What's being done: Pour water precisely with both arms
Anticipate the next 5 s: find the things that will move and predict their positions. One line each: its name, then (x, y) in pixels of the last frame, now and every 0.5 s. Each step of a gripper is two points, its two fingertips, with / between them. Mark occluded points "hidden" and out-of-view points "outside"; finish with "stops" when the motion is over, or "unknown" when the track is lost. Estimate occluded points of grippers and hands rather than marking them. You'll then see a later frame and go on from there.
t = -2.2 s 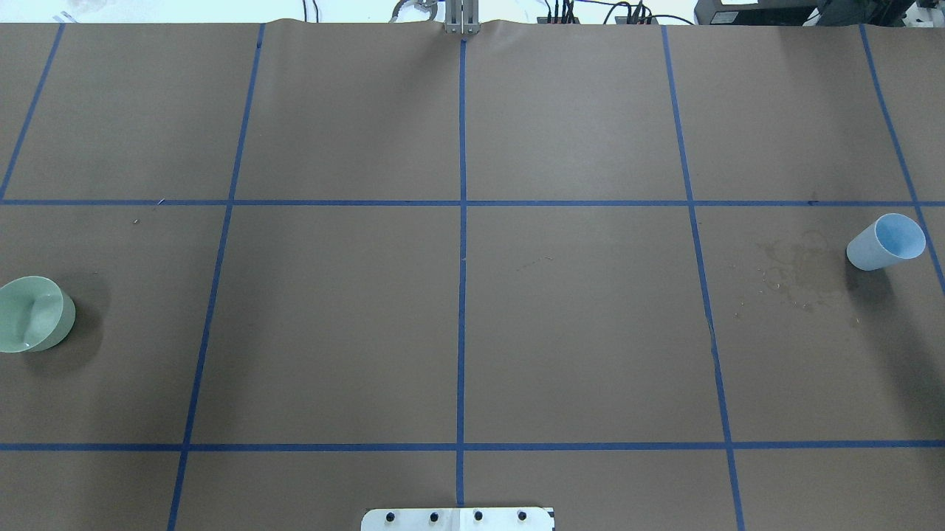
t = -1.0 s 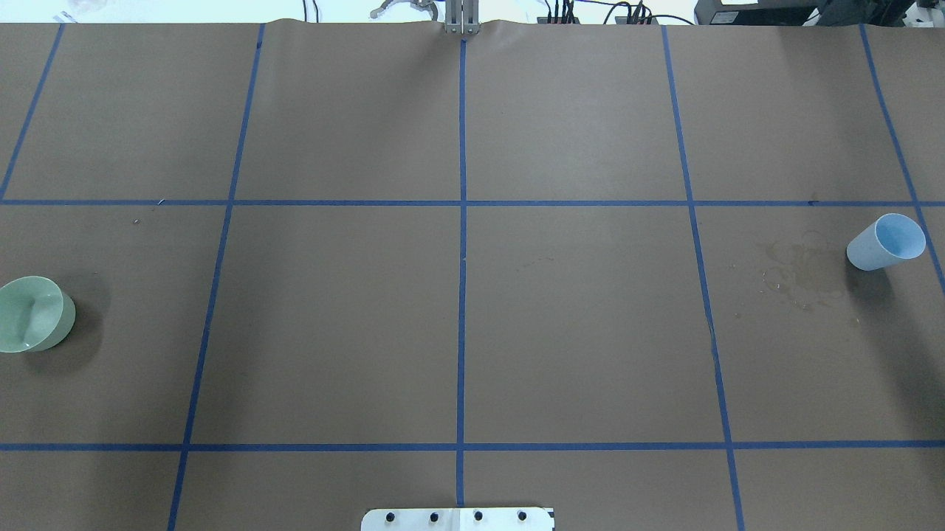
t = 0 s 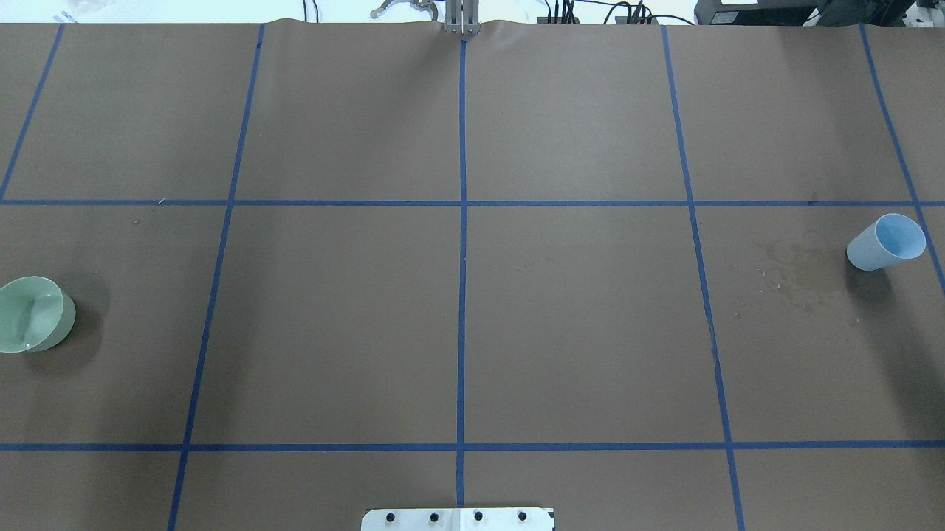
pale green bowl: (33, 314) (33, 314) (33, 314) (37, 310) (64, 289) (90, 268) (282, 241) (449, 255) (461, 244) (470, 233) (469, 234)
robot's left gripper: outside outside outside outside/(8, 314) (26, 295)/(27, 295) (93, 249)/(95, 249) (262, 270)/(263, 270) (407, 268)/(408, 267) (428, 247)/(429, 246) (433, 242)/(435, 242) (409, 238)/(453, 223)

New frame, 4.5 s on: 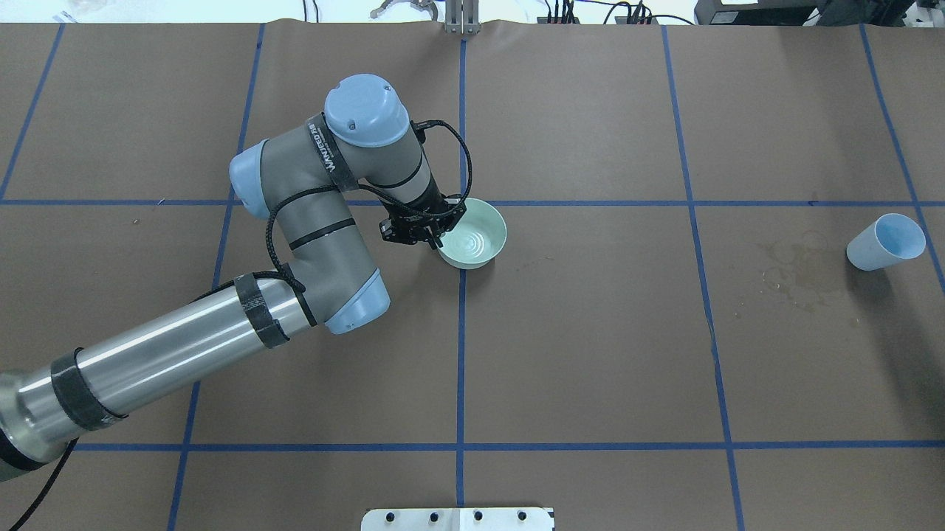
light blue cup: (886, 242) (886, 242) (886, 242) (886, 242) (886, 242) (886, 242) (886, 242) (886, 242) (886, 242) (884, 241) (849, 224)
robot's left gripper: (433, 242)/(435, 242) (409, 238)/(453, 223) (341, 253)/(395, 231) (326, 247)/(378, 220) (325, 247)/(377, 219) (326, 248)/(378, 220) (324, 246)/(376, 218) (324, 245)/(376, 217) stops
robot's right gripper: outside outside outside outside outside (922, 277)/outside (900, 279)/(933, 248) (883, 263)/(917, 232) (873, 261)/(906, 231) (865, 257)/(894, 230) (848, 237)/(872, 216)

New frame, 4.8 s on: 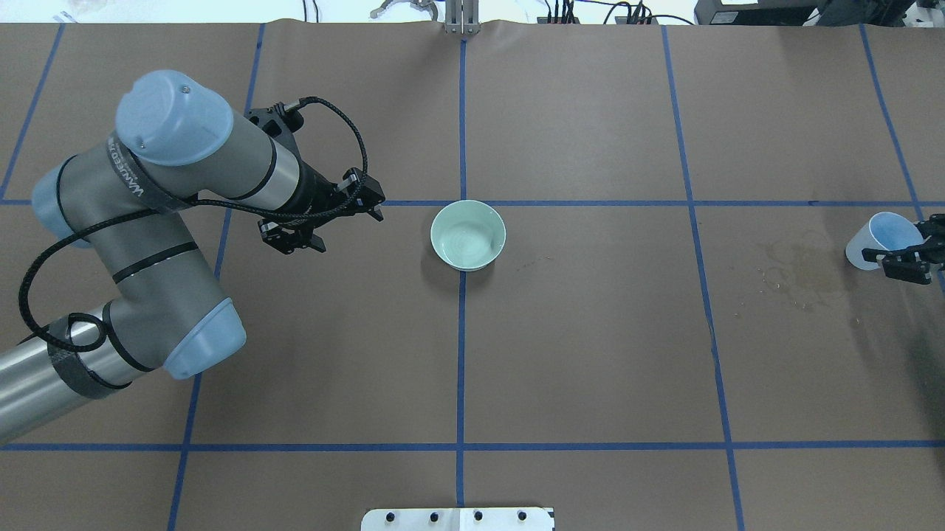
light blue cup: (883, 240) (806, 204) (726, 169) (595, 187) (548, 207) (536, 220) (528, 216) stops
robot's left gripper: (324, 243)/(376, 215) (292, 238)/(345, 212) (177, 240)/(234, 233) (143, 235)/(200, 233) stops
robot's right gripper: (862, 252)/(887, 229) (807, 197)/(832, 178) (694, 180)/(724, 160) (571, 208)/(605, 184) (537, 231)/(569, 203) (523, 240)/(551, 211) (516, 233)/(538, 199) (510, 231)/(527, 194) (515, 226)/(525, 187) stops

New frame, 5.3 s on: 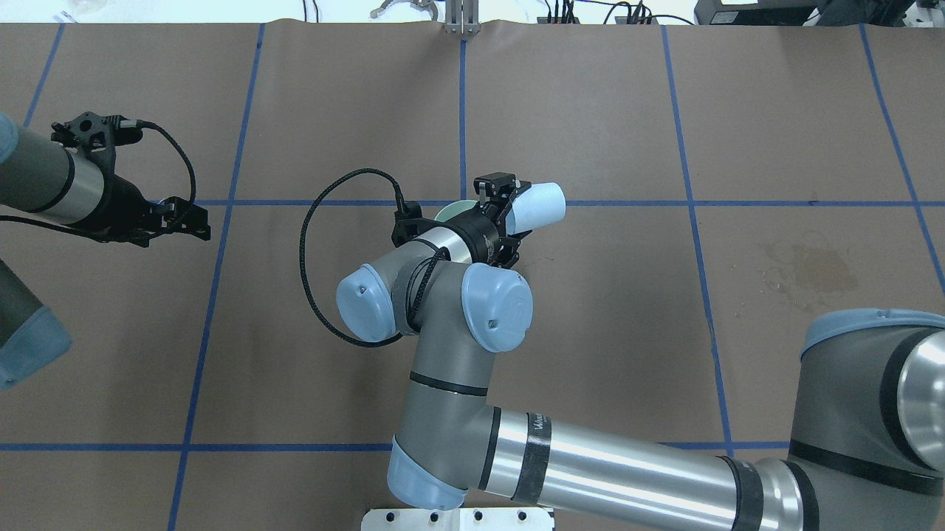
light blue cup: (529, 209) (523, 203) (519, 200) (566, 198) (672, 197) (777, 196) (855, 206) (849, 238) (850, 266) (852, 276) (853, 283)
robot's left gripper: (149, 240)/(206, 234) (149, 244)/(206, 237) (151, 248)/(207, 240) (152, 248)/(208, 240) (152, 248)/(208, 240) (154, 257)/(210, 247) (156, 266)/(212, 251) stops
robot's right gripper: (527, 225)/(526, 185) (524, 218)/(519, 178) (520, 216)/(516, 177) (526, 215)/(541, 178) (629, 196)/(668, 166) (758, 193)/(802, 174) (833, 212)/(873, 204) (828, 241)/(865, 236) (826, 271)/(863, 264) (830, 283)/(867, 276) (827, 288)/(871, 279)

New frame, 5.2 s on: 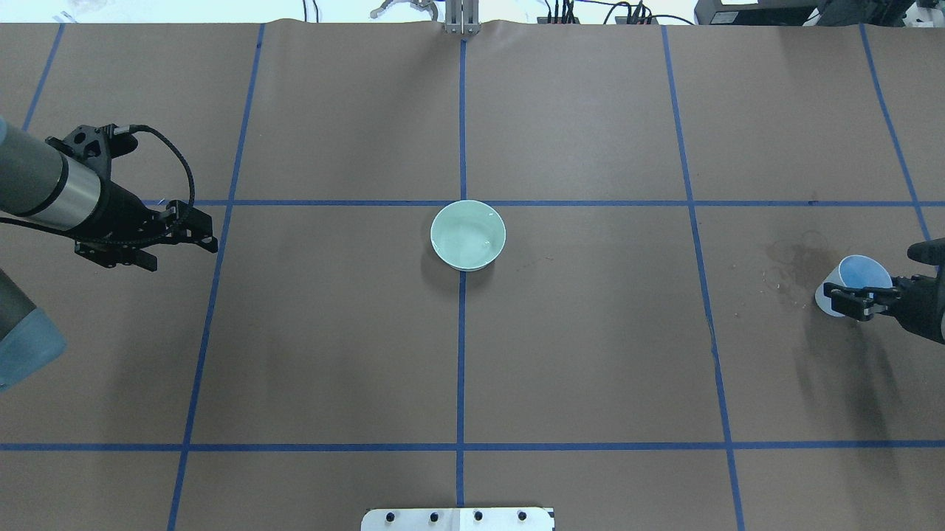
pale green bowl: (468, 235) (468, 235) (468, 235) (468, 235) (468, 235) (468, 235) (468, 235) (469, 236) (459, 242) (338, 263) (232, 290)
robot's left gripper: (158, 264)/(213, 247) (157, 264)/(213, 247) (158, 263)/(214, 246) (204, 248)/(259, 225) (317, 244)/(369, 221) (380, 251)/(431, 235) (401, 259)/(448, 247) (416, 258)/(441, 252) (431, 245)/(433, 245) (301, 270)/(303, 270) (124, 304)/(125, 304)
robot's right gripper: (827, 289)/(872, 280) (825, 290)/(873, 280) (830, 282)/(882, 272) (854, 256)/(907, 250) (896, 184)/outside outside outside stops

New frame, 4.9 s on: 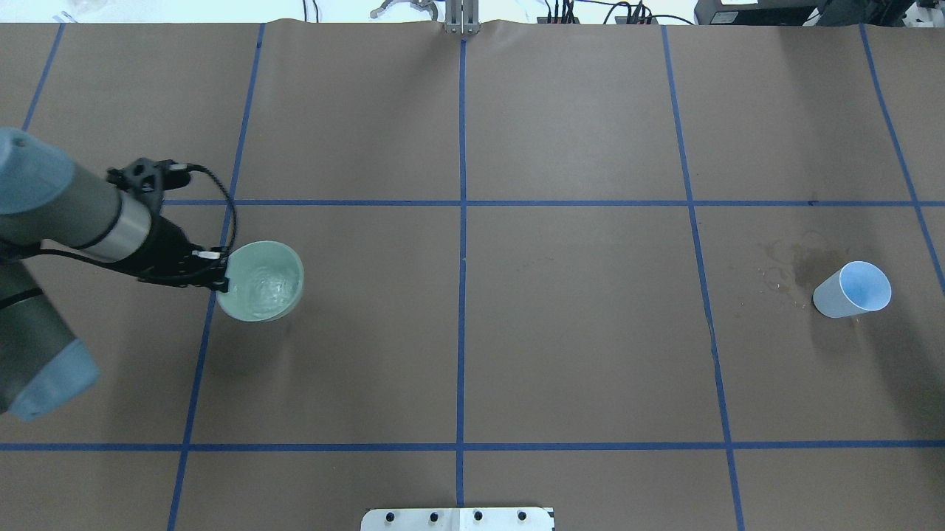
pale green bowl: (260, 282) (114, 326) (114, 336) (119, 339) stops
robot's left gripper: (148, 299)/(150, 298) (76, 326)/(77, 326) (77, 336)/(78, 336) (82, 337)/(83, 337) (75, 333)/(98, 334) (19, 272)/(73, 273) outside outside outside stops

